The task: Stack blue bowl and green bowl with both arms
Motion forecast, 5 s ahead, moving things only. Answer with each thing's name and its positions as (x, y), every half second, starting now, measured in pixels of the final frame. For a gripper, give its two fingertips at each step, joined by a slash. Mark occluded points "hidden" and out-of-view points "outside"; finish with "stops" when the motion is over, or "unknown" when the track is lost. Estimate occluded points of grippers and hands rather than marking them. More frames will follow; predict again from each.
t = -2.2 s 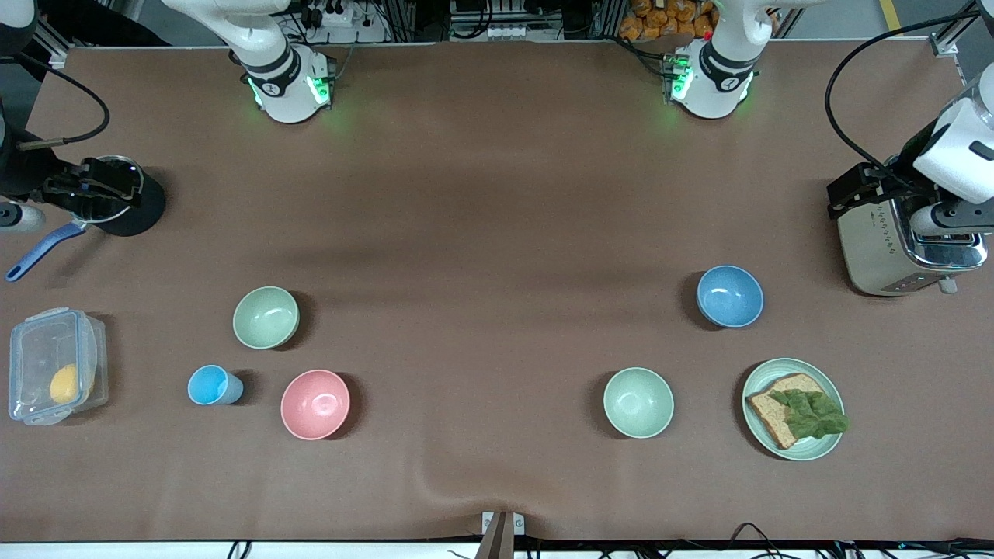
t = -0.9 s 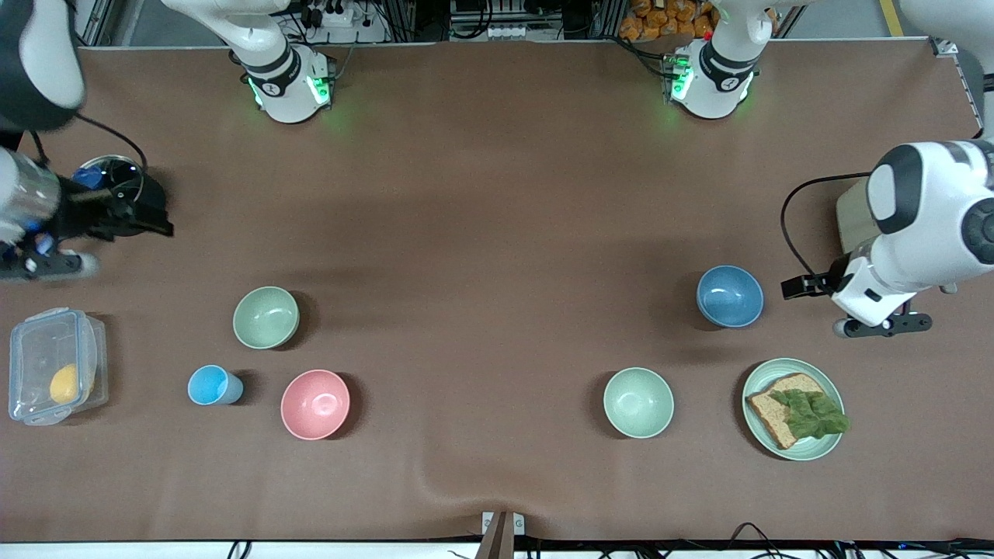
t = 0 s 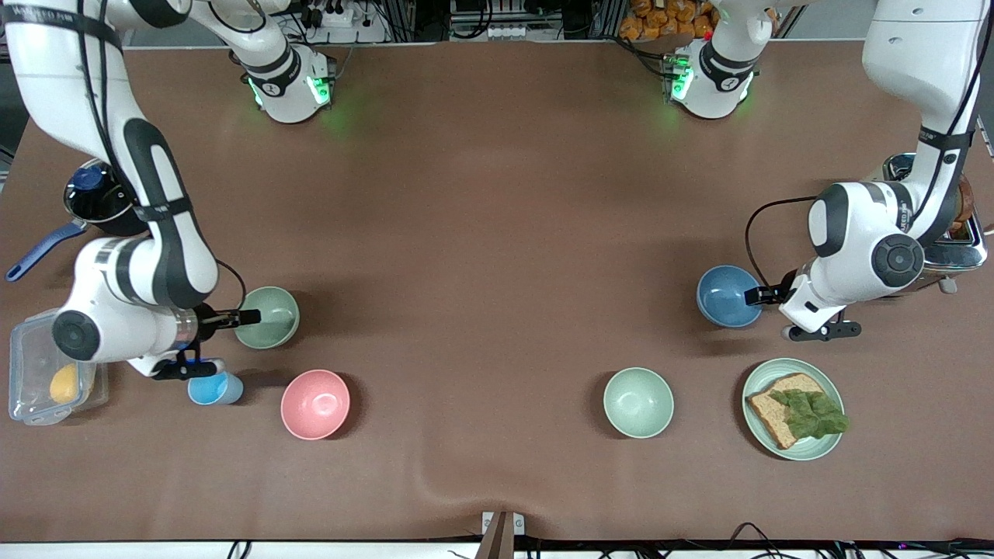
green bowl: (266, 318) (270, 318) (279, 318) (295, 319) (333, 316) (412, 313) (471, 314) (481, 317) stops
blue bowl: (730, 297) (731, 298) (733, 303) (739, 304) (750, 287) (721, 286) (691, 287) (659, 285) (598, 290) (537, 303) (500, 313)
robot's left gripper: (752, 303)/(788, 299) (753, 304)/(775, 302) (761, 304)/(763, 304) (776, 312)/(778, 312) (790, 285)/(793, 285) (756, 282)/(759, 281) (731, 282)/(733, 282) (686, 275)/(689, 275) (642, 275)/(645, 274) (560, 295)/(562, 294) (527, 297)/(529, 296)
robot's right gripper: (217, 317)/(257, 314) (241, 318)/(274, 316) (260, 318)/(265, 317) (259, 318)/(261, 317) (305, 321)/(307, 320) (392, 316)/(394, 316) (448, 310)/(451, 311) (447, 309)/(464, 313) (427, 310)/(460, 331) (409, 319)/(435, 349) (425, 319)/(446, 351)

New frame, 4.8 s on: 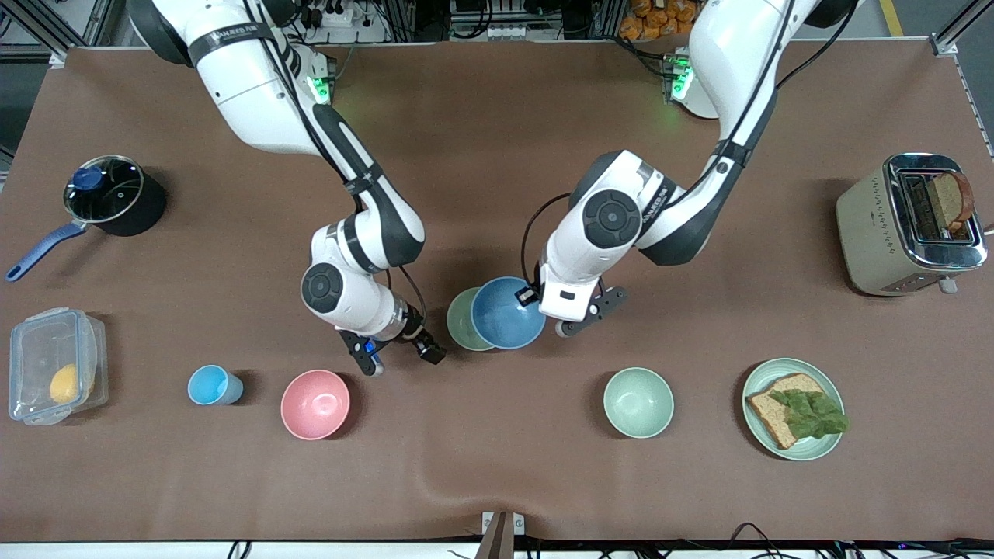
blue bowl: (508, 312) (484, 315) stops
robot's left gripper: (536, 297)/(538, 296) (509, 300)/(511, 299) (505, 303)/(507, 302) (502, 302)/(504, 301) (498, 308)/(511, 300) (532, 346)/(570, 322) (690, 305)/(743, 283) (779, 261)/(844, 248) (842, 217)/(911, 208) (854, 200)/(921, 196) (852, 197)/(921, 194)
robot's right gripper: (421, 321)/(443, 352) (425, 319)/(444, 352) (426, 318)/(443, 353) (437, 312)/(453, 347) (437, 312)/(453, 347) (436, 313)/(452, 347) (434, 313)/(452, 347) (434, 314)/(452, 348) (392, 314)/(421, 343) (245, 283)/(295, 295) (110, 236)/(168, 238)

